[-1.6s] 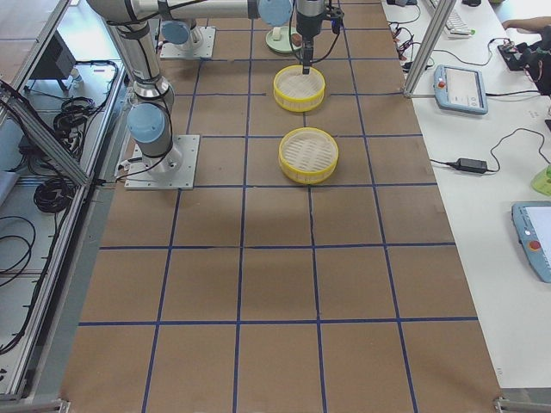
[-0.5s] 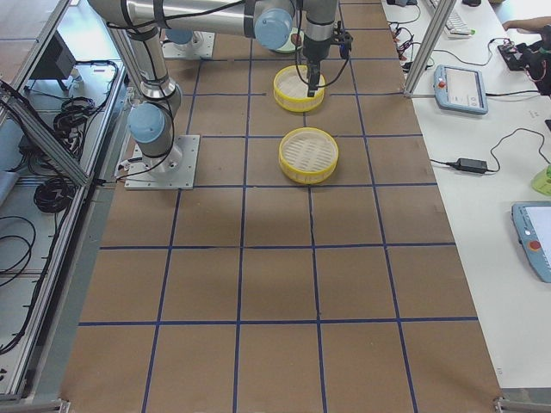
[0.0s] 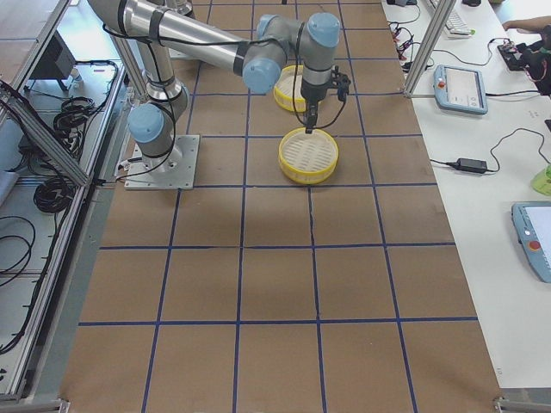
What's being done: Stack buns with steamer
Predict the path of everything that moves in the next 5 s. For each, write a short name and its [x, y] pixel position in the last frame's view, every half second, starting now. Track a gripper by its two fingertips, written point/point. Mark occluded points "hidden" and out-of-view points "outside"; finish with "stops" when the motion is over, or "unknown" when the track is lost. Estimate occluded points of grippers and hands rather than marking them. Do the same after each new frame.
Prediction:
yellow steamer basket: [308, 155] [308, 155] [309, 152] [311, 144] [312, 135] [312, 125] [312, 118] stops
white bun: hidden hidden [276, 34] [276, 34] [276, 34] [276, 34] [276, 34] [276, 34] [280, 29] [289, 21] hidden
robot's left gripper: [284, 3]/[282, 13] [283, 17]/[281, 27] [281, 24]/[279, 34] [280, 29]/[279, 36] [283, 26]/[283, 26] [283, 21]/[282, 22] [280, 23]/[279, 32] [277, 29]/[275, 38] [279, 30]/[279, 31] [290, 16]/[290, 17] [294, 31]/[294, 32]
robot's right gripper: [310, 136]/[310, 153] [313, 162]/[314, 178] [313, 173]/[313, 178] [315, 174]/[315, 176] [317, 157]/[317, 159] [315, 142]/[316, 143] stops

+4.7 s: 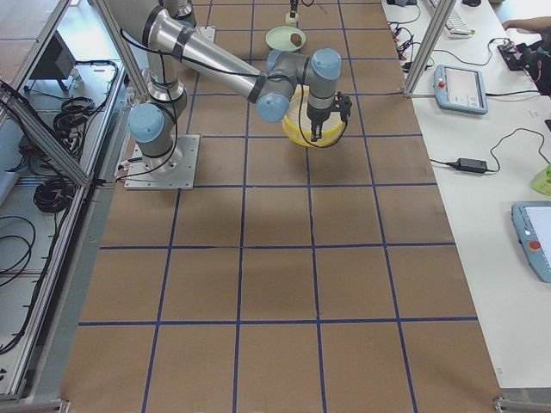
yellow steamer basket: [313, 118] [313, 118] [313, 118] [312, 114] [311, 100] [310, 89] [308, 83] [305, 77] stops
robot's left gripper: [291, 17]/[291, 18] [297, 42]/[298, 43] [304, 68]/[305, 69] [302, 66]/[305, 73] [305, 56]/[307, 65] [303, 31]/[302, 41] [296, 26]/[293, 36] [297, 32]/[294, 40] [296, 35]/[296, 38] [298, 29]/[298, 30] [299, 19]/[299, 20]
robot's right gripper: [315, 138]/[315, 140] [315, 139]/[315, 141] [315, 138]/[315, 140] [316, 133]/[316, 135] [315, 118]/[315, 120] [311, 103]/[311, 105] [305, 93]/[305, 95] [302, 91]/[302, 92] [300, 90]/[300, 91] [299, 91]/[298, 92] [300, 86]/[298, 95]

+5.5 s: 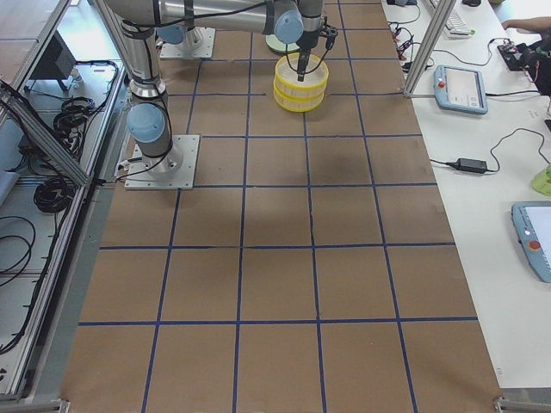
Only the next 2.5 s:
robot's left gripper: [303, 22]/[303, 23] [306, 36]/[306, 37] [302, 41]/[305, 46] [301, 38]/[305, 46] [306, 20]/[306, 29] outside
robot's right gripper: [305, 67]/[301, 81] [294, 48]/[292, 63] [300, 45]/[302, 61] stops

